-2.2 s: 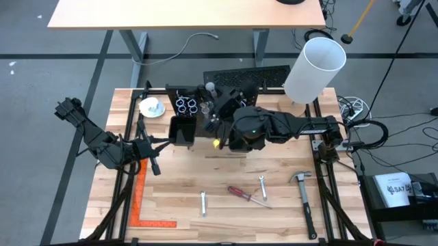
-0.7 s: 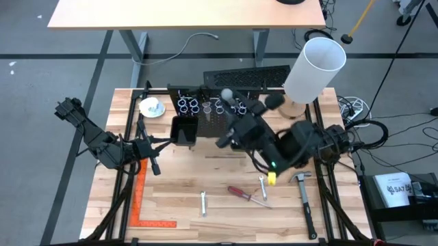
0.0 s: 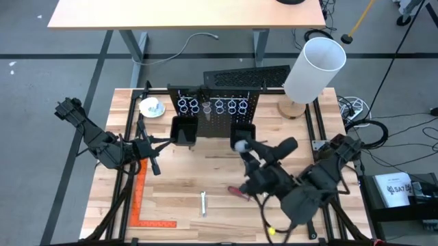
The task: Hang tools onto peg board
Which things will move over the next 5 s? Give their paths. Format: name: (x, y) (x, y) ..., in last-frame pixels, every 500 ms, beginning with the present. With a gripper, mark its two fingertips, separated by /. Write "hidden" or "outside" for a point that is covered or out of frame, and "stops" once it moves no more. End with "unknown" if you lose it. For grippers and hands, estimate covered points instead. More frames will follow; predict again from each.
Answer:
black and gray screwdriver: (240, 150) (251, 165) (254, 178) (253, 187) (252, 190) stops
robot's right gripper: (241, 143)/(246, 136) (248, 161)/(252, 153) (243, 175)/(245, 168) (235, 184)/(236, 179) (239, 185)/(241, 180) (238, 187)/(240, 180) (238, 189)/(240, 182) (227, 192)/(229, 184) (217, 185)/(217, 178) (201, 142)/(203, 134) (195, 110)/(203, 98)

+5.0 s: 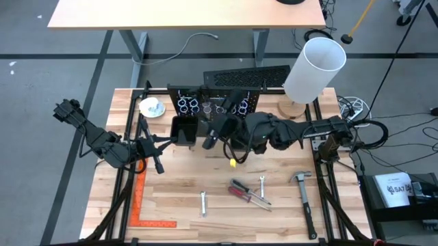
robot's left gripper: (178, 137)/(178, 138) (178, 137)/(178, 138) (178, 137)/(178, 138) (178, 137)/(178, 138) (178, 137)/(178, 138) (178, 137)/(178, 138) (175, 126)/(177, 130) (166, 105)/(173, 114) (176, 96)/(181, 106) (191, 103)/(192, 108) (193, 108)/(193, 111)
robot's right gripper: (195, 110)/(203, 98) (197, 94)/(205, 82) (196, 95)/(201, 87) (196, 94)/(198, 91) (196, 92)/(197, 89) (199, 97)/(200, 95) (198, 99)/(199, 96) stops

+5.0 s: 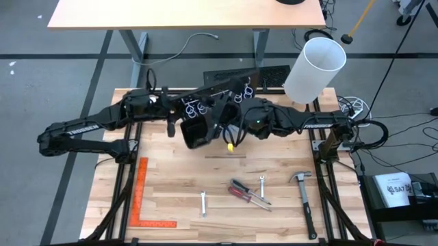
black pegboard with rings and bins: (218, 111) (220, 119) (219, 121) (218, 122) (218, 124) (219, 125) (219, 124) (219, 124) (220, 120) stops
black-handled scissors: (209, 105) (210, 108) (211, 105) (216, 93) (231, 93) (244, 123) (256, 164) (266, 187) (261, 197) (257, 201) (255, 203)
robot's left gripper: (193, 108)/(193, 111) (193, 117)/(193, 120) (192, 122)/(192, 124) (192, 122)/(192, 125) (192, 122)/(192, 125) (193, 118)/(192, 125) (192, 116)/(192, 124) (192, 115)/(192, 122) (192, 114)/(192, 122) (192, 115)/(192, 121) (191, 118)/(191, 121)
robot's right gripper: (199, 101)/(200, 98) (202, 98)/(203, 95) (203, 94)/(205, 92) (211, 83)/(213, 80) (234, 78)/(235, 75) (241, 117)/(240, 113) (243, 164)/(242, 162) (251, 187)/(251, 185) (249, 192)/(249, 191) (249, 195)/(249, 193) (244, 196)/(245, 191)

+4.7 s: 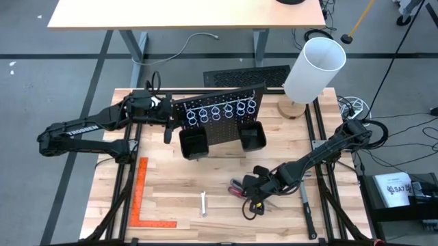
black pegboard with rings and bins: (220, 119) (218, 120) (217, 121) (217, 123) (218, 126) (219, 127) (219, 127) (219, 130) (219, 133) stops
black-handled scissors: (256, 202) (255, 204) (253, 209) stops
robot's left gripper: (192, 117)/(192, 120) (191, 119)/(191, 122) (190, 121)/(190, 124) (190, 121)/(190, 125) (191, 122)/(191, 126) (191, 124)/(190, 128) (191, 125)/(190, 129) (191, 124)/(191, 128) (192, 126)/(191, 129) stops
robot's right gripper: (247, 196)/(248, 193) (244, 197)/(245, 190) (237, 197)/(237, 189) (243, 160)/(244, 152) (250, 152)/(252, 144) (244, 147)/(247, 139) (239, 152)/(242, 144) (250, 152)/(250, 152) (253, 159)/(253, 159) (248, 154)/(251, 148) (243, 151)/(248, 143)

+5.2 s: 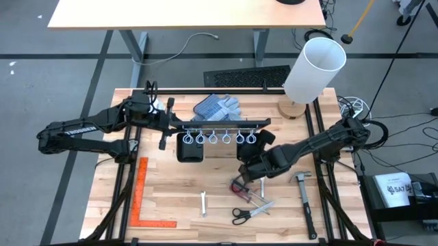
black pegboard with rings and bins: (220, 135) (220, 135) (220, 135) (220, 134) (220, 131) (220, 128) stops
robot's left gripper: (192, 128)/(191, 132) (192, 128)/(191, 132) (192, 128)/(191, 132) (192, 128)/(191, 132) (192, 126)/(192, 129) (193, 120)/(193, 124) stops
robot's right gripper: (243, 149)/(248, 142) (241, 149)/(247, 141) (242, 148)/(245, 143) (241, 148)/(244, 144) (239, 147)/(241, 143) (239, 144)/(241, 140) (237, 144)/(239, 139) (235, 150)/(236, 145) (235, 159)/(237, 154) (239, 177)/(239, 172) (244, 185)/(246, 181)

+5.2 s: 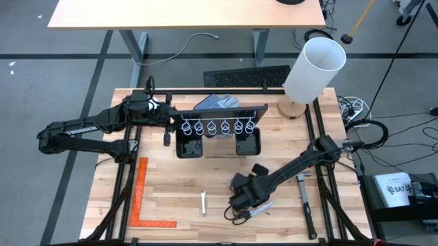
black pegboard with rings and bins: (218, 126) (218, 126) (218, 126) (219, 126) (219, 126) (219, 126) (219, 126) (218, 127) (217, 129) (214, 136) (214, 138)
robot's right gripper: (246, 185)/(248, 181) (242, 187)/(248, 178) (235, 184)/(239, 173) (254, 153)/(259, 141) (273, 121)/(278, 109) (261, 114)/(264, 101) (256, 111)/(257, 99) (254, 110)/(254, 106) (252, 114)/(252, 111) (251, 121)/(251, 117) (251, 121)/(251, 117)

